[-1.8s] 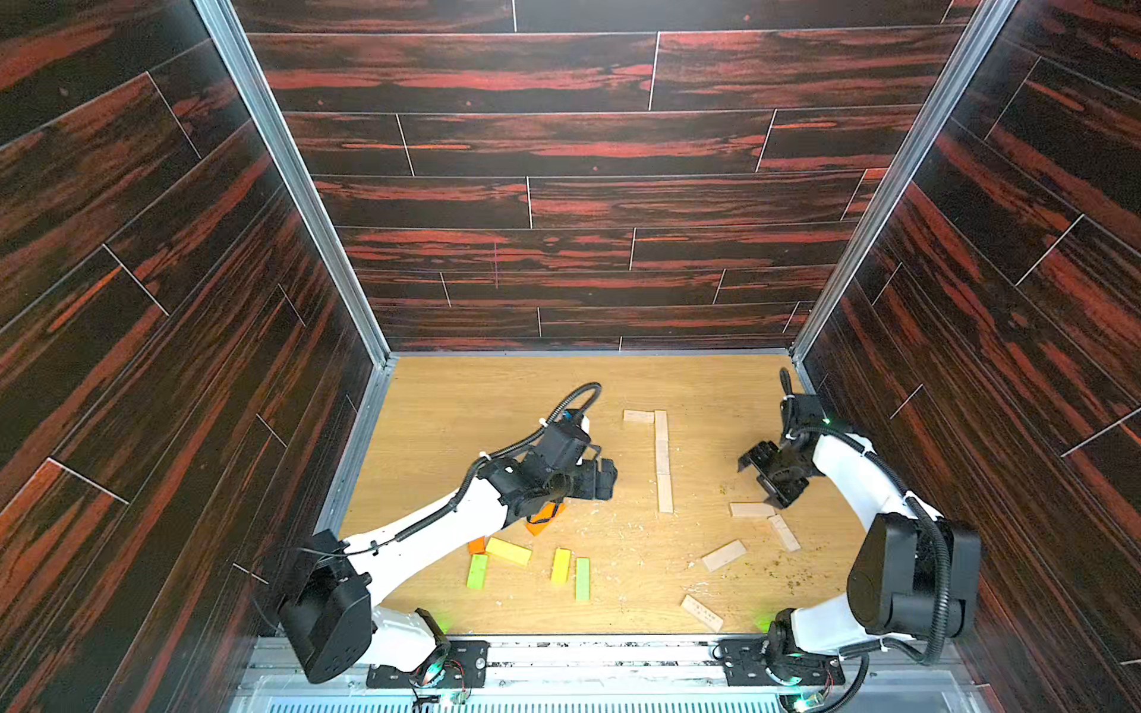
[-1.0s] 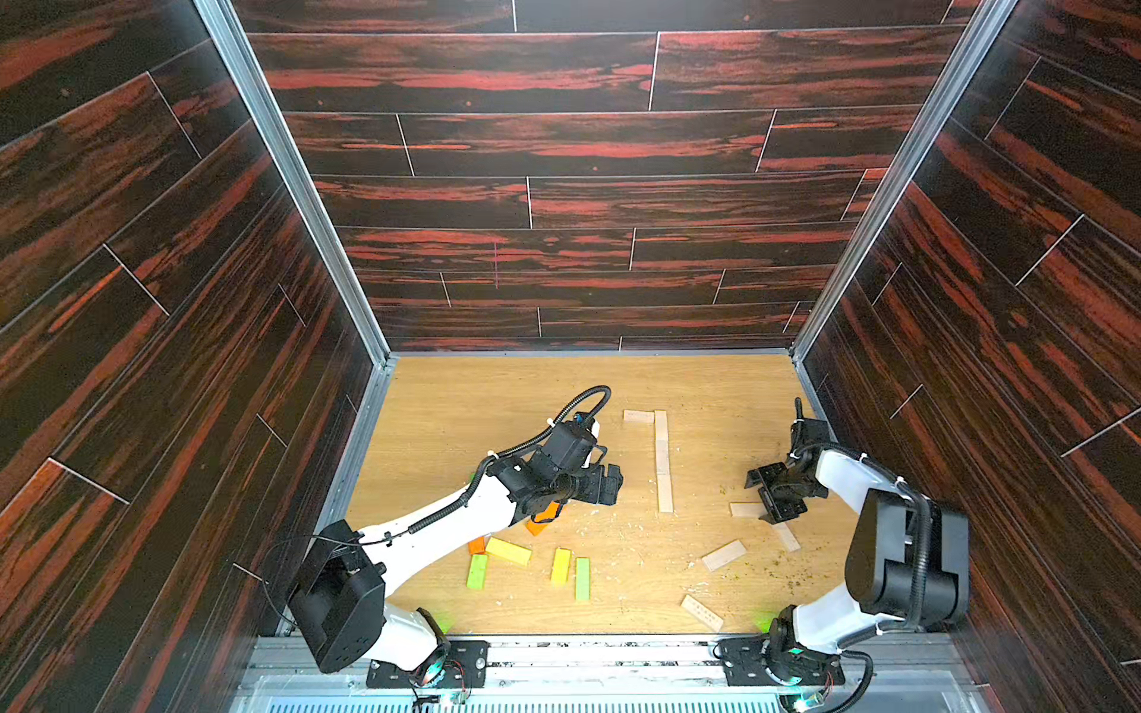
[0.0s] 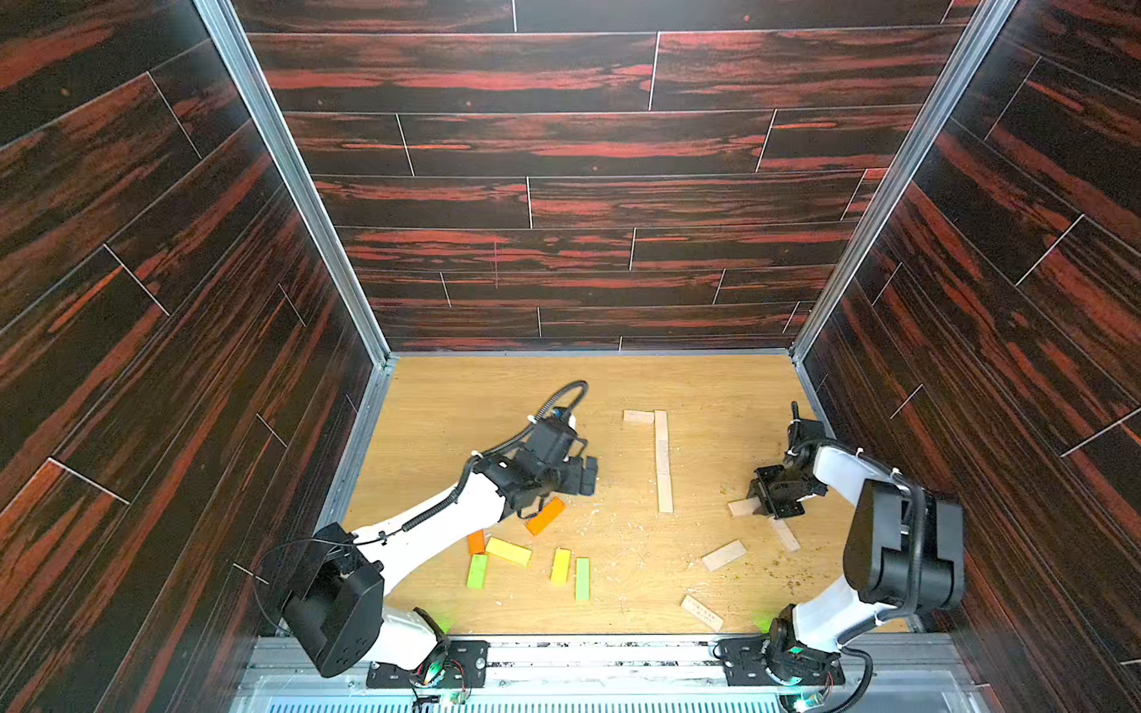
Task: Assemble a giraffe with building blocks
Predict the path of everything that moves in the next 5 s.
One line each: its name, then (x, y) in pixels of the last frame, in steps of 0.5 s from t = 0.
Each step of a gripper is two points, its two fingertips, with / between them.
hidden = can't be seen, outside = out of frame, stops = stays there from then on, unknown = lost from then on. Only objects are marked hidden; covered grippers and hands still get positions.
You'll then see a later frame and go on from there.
plain wooden block: (749, 506) (728, 502) (708, 497) (692, 494) (694, 497) stops
robot's right gripper: (752, 498)/(757, 510) (735, 482)/(739, 495) (702, 485)/(705, 497) (694, 486)/(697, 498) (698, 491)/(701, 503) (697, 493)/(699, 505) (696, 496)/(699, 508) (694, 492)/(698, 512) (698, 494)/(705, 521) (734, 496)/(746, 526) (722, 535)/(736, 564)

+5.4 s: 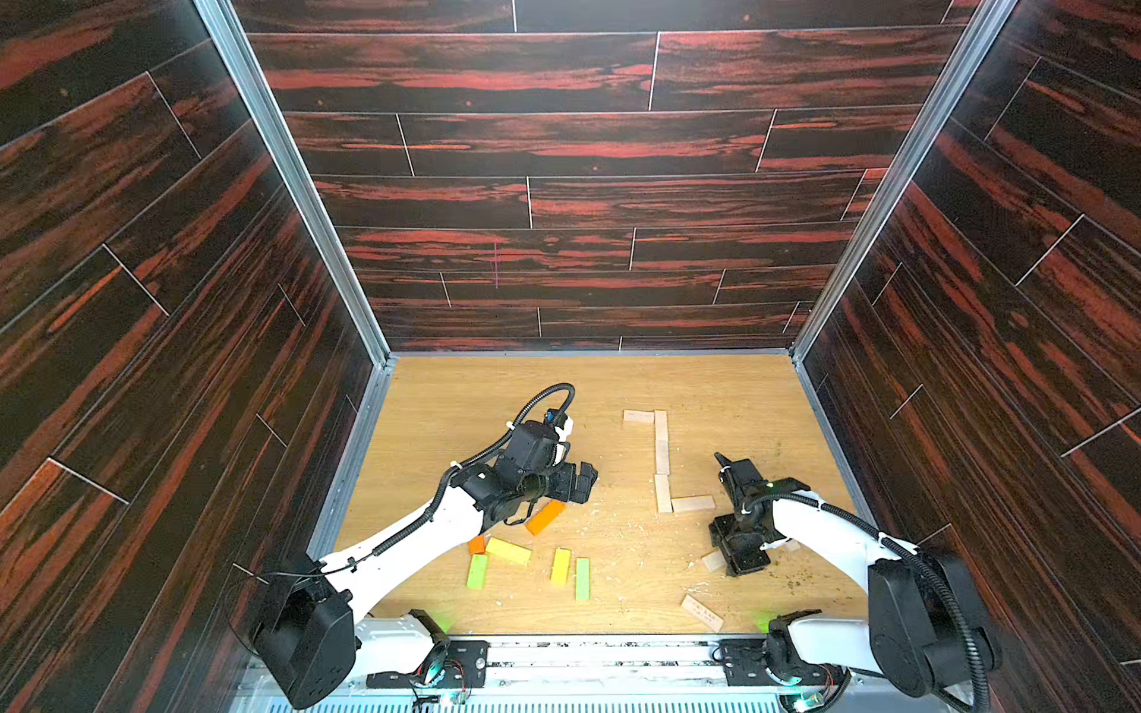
plain wooden block: (722, 554) (724, 558) (743, 535) (749, 492) (742, 496) stops
robot's left gripper: (556, 465)/(597, 476) (587, 484)/(624, 501) stops
robot's right gripper: (718, 545)/(730, 572) (720, 552)/(726, 565) (741, 527)/(745, 540) (747, 485)/(751, 498) (735, 492)/(739, 504) (732, 491)/(736, 503) stops

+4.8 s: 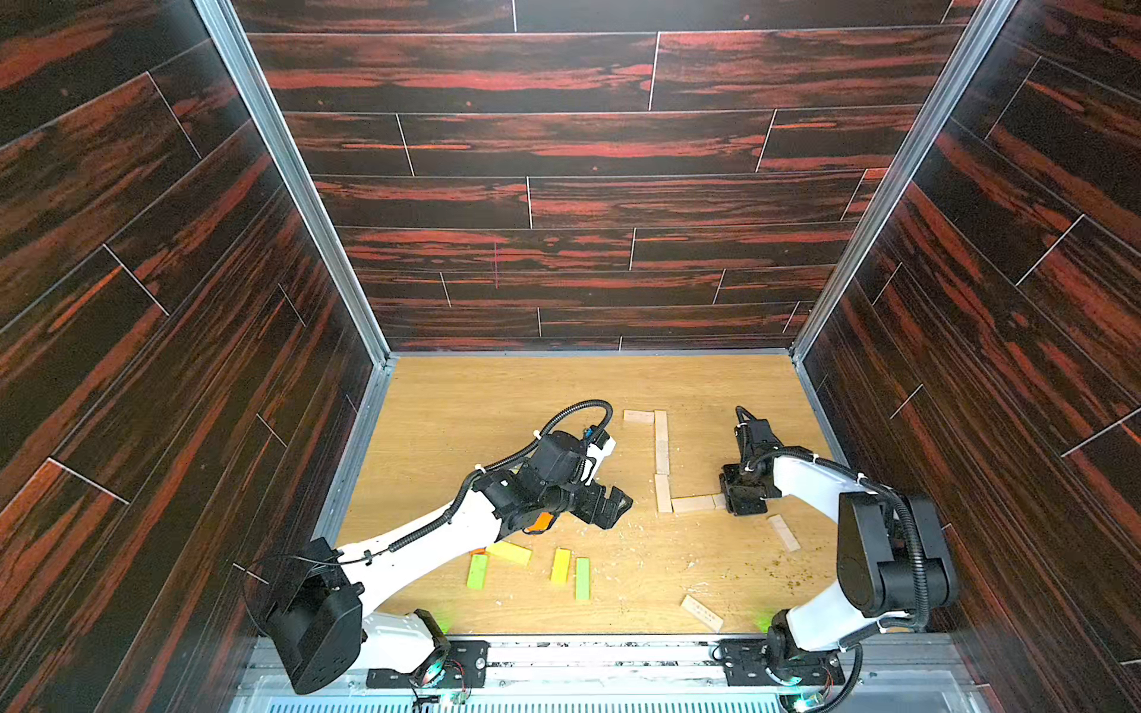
plain wooden block: (702, 613) (702, 613) (702, 613) (702, 613) (702, 613) hidden hidden hidden (667, 558) stops
robot's left gripper: (595, 483)/(631, 504) (595, 483)/(631, 504) (592, 484)/(628, 505) (586, 480)/(624, 500) (582, 484)/(623, 504) (580, 486)/(621, 505) (580, 487)/(621, 507) (576, 485)/(618, 505) (576, 484)/(617, 505) (562, 474)/(602, 499) (561, 481)/(600, 507)
robot's right gripper: (726, 490)/(730, 506) (724, 487)/(730, 510) (736, 481)/(746, 511) (707, 499)/(734, 518) (672, 583)/(709, 585) (676, 620)/(713, 617) (682, 608)/(694, 607) (665, 576)/(676, 579) (644, 560)/(674, 571) (648, 551)/(675, 563) (656, 550)/(669, 555)

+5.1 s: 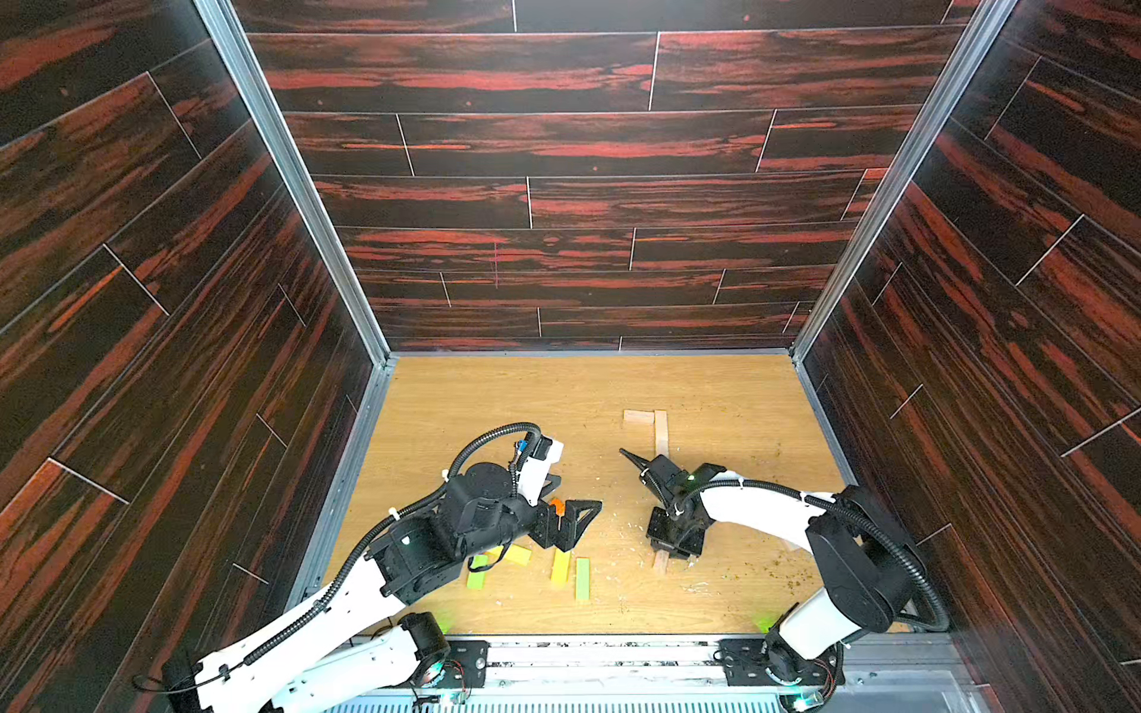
robot's left gripper: (561, 481)/(600, 506) (561, 481)/(600, 506) (561, 481)/(600, 506) (560, 480)/(600, 505) (559, 480)/(599, 505) (559, 480)/(598, 505) (558, 480)/(598, 505) (558, 480)/(598, 504) (568, 482)/(608, 507) (614, 478)/(650, 504) (623, 481)/(658, 508)
robot's right gripper: (658, 547)/(669, 551) (658, 537)/(670, 541) (659, 533)/(675, 538) (660, 533)/(672, 536) (658, 531)/(671, 535) (658, 529)/(670, 532) (657, 526)/(672, 530) (655, 516)/(684, 523) (728, 480)/(757, 501) (791, 494)/(813, 533) (783, 504)/(804, 546)

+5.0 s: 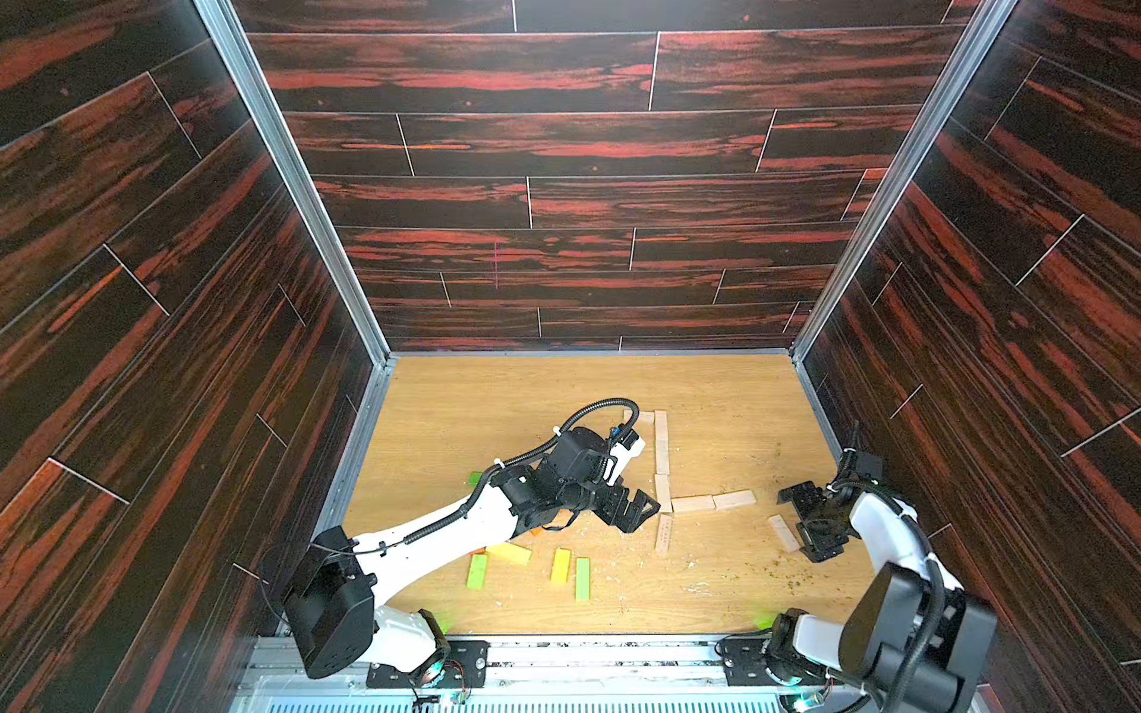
robot's left gripper: (623, 481)/(658, 508) (613, 480)/(647, 501) (608, 482)/(642, 501) (602, 482)/(636, 501) (598, 481)/(632, 501) (596, 482)/(631, 501) (593, 484)/(628, 504) (593, 484)/(628, 504) (592, 484)/(626, 505) (592, 477)/(626, 500) (591, 472)/(625, 496)
robot's right gripper: (783, 504)/(804, 546) (775, 508)/(798, 550) (774, 509)/(797, 551) (778, 505)/(804, 546) (785, 495)/(811, 528) (781, 507)/(799, 528) (765, 517)/(779, 539) (758, 529)/(769, 546) (753, 506)/(762, 513) (791, 446)/(803, 449) (775, 511)/(786, 509)

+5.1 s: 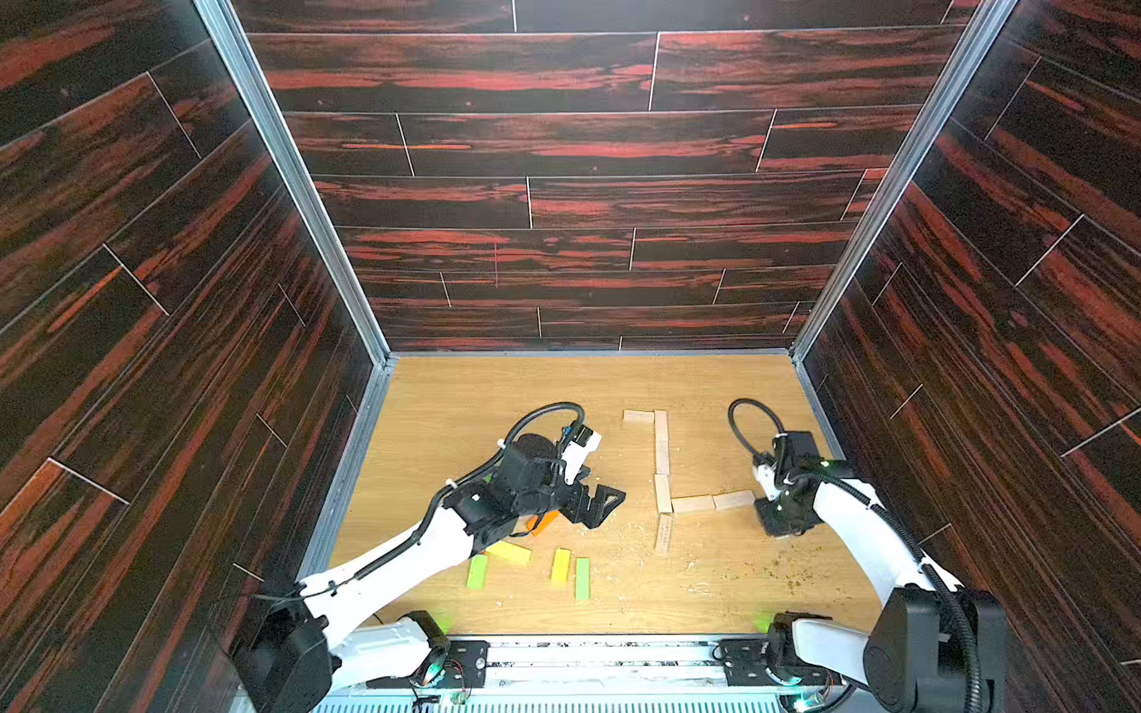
robot's right gripper: (772, 524)/(783, 522) (762, 537)/(771, 532) (757, 542)/(766, 538) (756, 542)/(768, 537) (762, 534)/(771, 530) (762, 533)/(772, 529) stops

